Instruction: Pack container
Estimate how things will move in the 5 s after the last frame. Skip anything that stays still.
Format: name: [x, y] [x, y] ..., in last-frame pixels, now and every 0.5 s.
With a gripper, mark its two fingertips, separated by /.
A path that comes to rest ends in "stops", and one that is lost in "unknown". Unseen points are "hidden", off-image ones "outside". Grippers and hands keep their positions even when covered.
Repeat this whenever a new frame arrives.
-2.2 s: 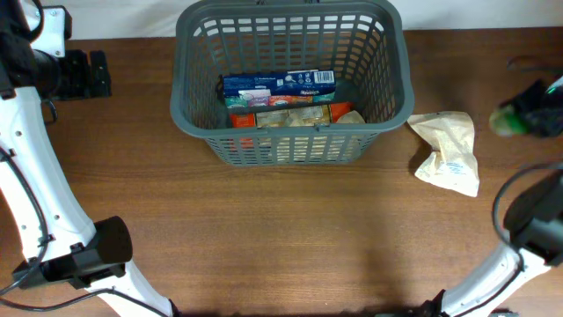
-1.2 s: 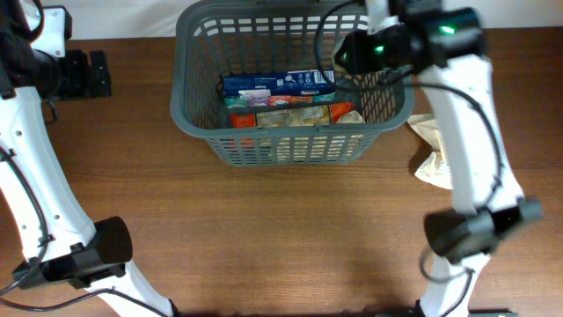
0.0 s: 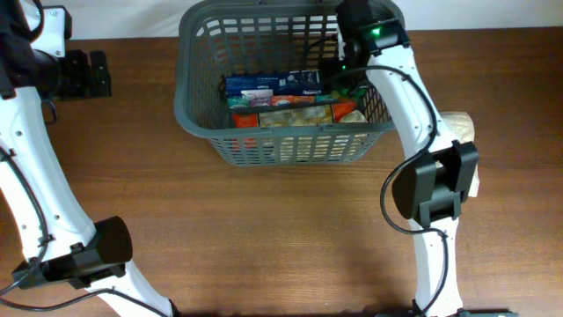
beige paper pouch: [447, 152] [447, 152] [447, 152] [447, 152] [445, 155] [442, 160] [452, 144] [473, 61] [361, 44] [303, 78] [278, 103]
robot's right gripper: [327, 85]/[363, 80] [339, 55]/[378, 49] [499, 9]/[553, 26] [473, 95]/[516, 112] [432, 142]/[470, 153] [439, 160]/[452, 163] [450, 142]/[456, 144] [505, 33]/[511, 35] [349, 44]/[353, 41] [297, 97]/[298, 96] [287, 122]/[314, 101]

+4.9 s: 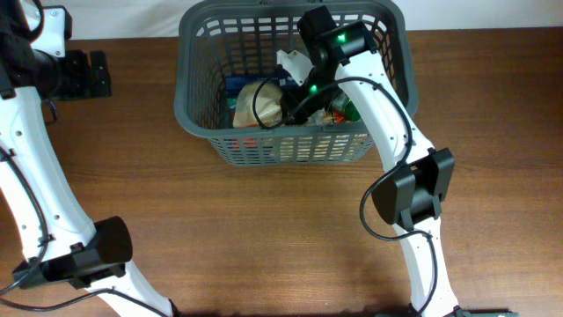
beige paper pouch: [278, 104] [278, 100] [263, 103] stops
robot's right gripper: [288, 121]/[311, 102] [305, 62]/[349, 31] [323, 72]/[369, 43] [426, 75]/[506, 45] [468, 91]/[561, 66] [561, 92]/outside [504, 163]/outside [437, 188]/[492, 192] [439, 195]/[493, 201] [425, 191]/[476, 194] [422, 190]/[472, 193]

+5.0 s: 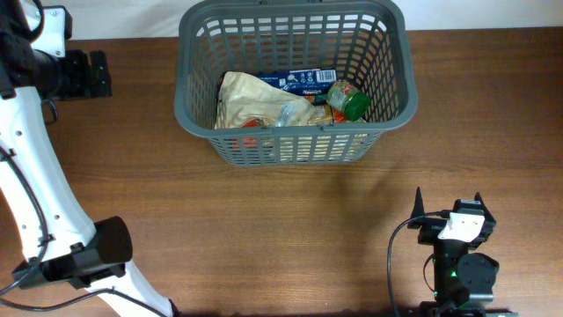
robot's left gripper: [53, 84]/[110, 78] [54, 83]/[111, 78] [121, 130]/[177, 138] [124, 160]/[181, 166] [147, 195]/[196, 199] stops

